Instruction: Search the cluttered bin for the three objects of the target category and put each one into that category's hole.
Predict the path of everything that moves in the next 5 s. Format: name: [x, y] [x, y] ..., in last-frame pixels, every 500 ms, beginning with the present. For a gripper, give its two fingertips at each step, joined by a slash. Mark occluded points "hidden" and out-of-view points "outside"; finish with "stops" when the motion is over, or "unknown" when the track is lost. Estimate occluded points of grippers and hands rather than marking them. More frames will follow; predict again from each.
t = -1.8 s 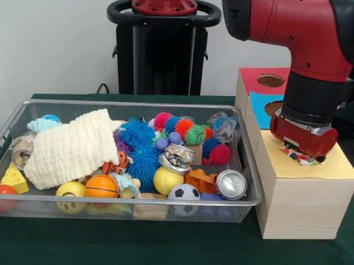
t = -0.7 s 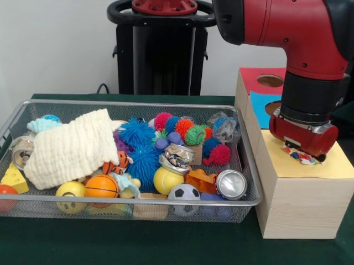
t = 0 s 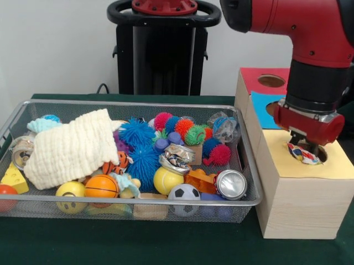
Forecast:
gripper: [294, 177]/[285, 172] [302, 158]/[291, 152] [314, 141]/[292, 133] [313, 135]/[289, 127] [305, 133]/[296, 129] [300, 131]/[300, 131] [298, 133]/[298, 133] [289, 142]/[289, 142] [279, 151]/[279, 151] stops

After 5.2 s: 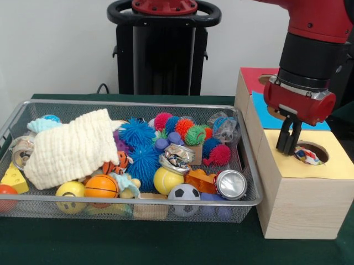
colourful patterned cloth: [305, 155] [305, 155] [306, 155] [307, 155] [308, 155] [309, 156] [310, 157] [312, 162] hidden hidden hidden
gripper: [278, 150]/[278, 150] [279, 149]/[279, 149] [283, 149]/[283, 149] [287, 148]/[287, 148] [287, 149]/[287, 149] [291, 153]/[291, 153] [299, 162]/[299, 162] [306, 171]/[306, 171] [304, 179]/[304, 179] [300, 184]/[300, 184] [299, 186]/[299, 186]

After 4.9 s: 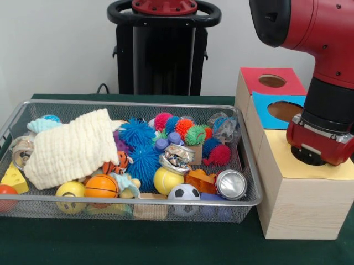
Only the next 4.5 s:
gripper: [299, 186]/[299, 186] [298, 186]/[298, 186] [299, 179]/[299, 179] [298, 165]/[298, 165] [297, 146]/[297, 146] [283, 117]/[283, 117] [228, 103]/[228, 103] [116, 101]/[116, 101] [84, 65]/[84, 65] [100, 52]/[100, 52]

